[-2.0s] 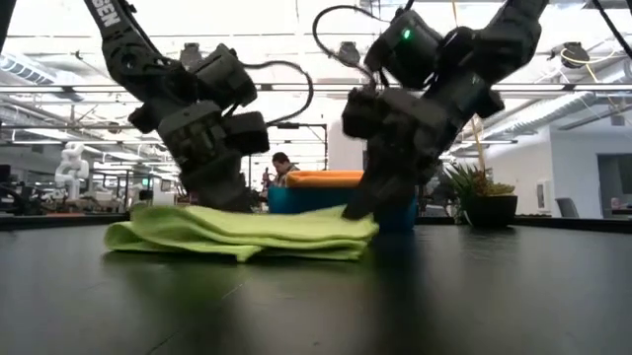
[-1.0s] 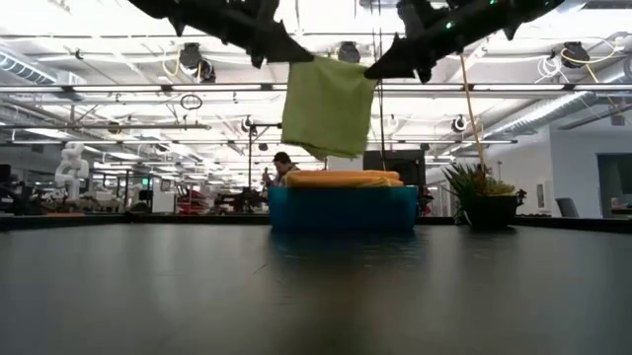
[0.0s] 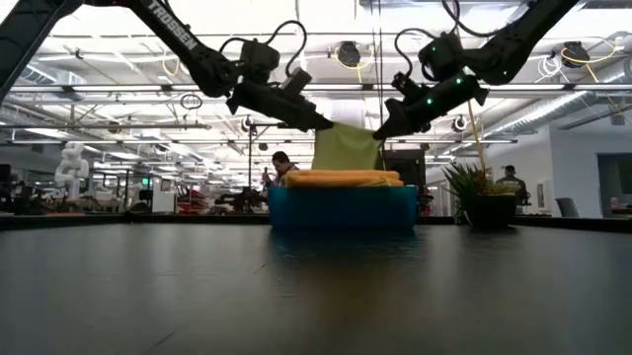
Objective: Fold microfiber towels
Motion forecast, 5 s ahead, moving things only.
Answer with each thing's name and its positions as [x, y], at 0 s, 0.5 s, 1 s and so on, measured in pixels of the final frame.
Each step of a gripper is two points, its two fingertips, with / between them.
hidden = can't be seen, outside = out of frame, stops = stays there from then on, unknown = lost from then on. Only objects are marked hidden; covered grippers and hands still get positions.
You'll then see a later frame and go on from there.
green microfiber towel: [347, 153] [346, 164] [348, 170] [348, 170] [350, 178] stops
left gripper: [331, 127]/[334, 124] [330, 155]/[333, 151] [324, 155]/[329, 151] [332, 133]/[336, 130] [342, 167]/[345, 165] [321, 113]/[325, 110] [276, 19]/[279, 14] [193, 39]/[196, 35] [170, 63]/[172, 59] [162, 87]/[164, 83] [156, 103]/[158, 99]
right gripper: [374, 139]/[372, 135] [372, 153]/[370, 149] [376, 157]/[373, 152] [367, 143]/[365, 139] [370, 171]/[367, 167] [381, 138]/[379, 134] [400, 69]/[399, 65] [455, 63]/[456, 57] [467, 82]/[468, 76] [468, 107]/[469, 102] [470, 121]/[470, 116]

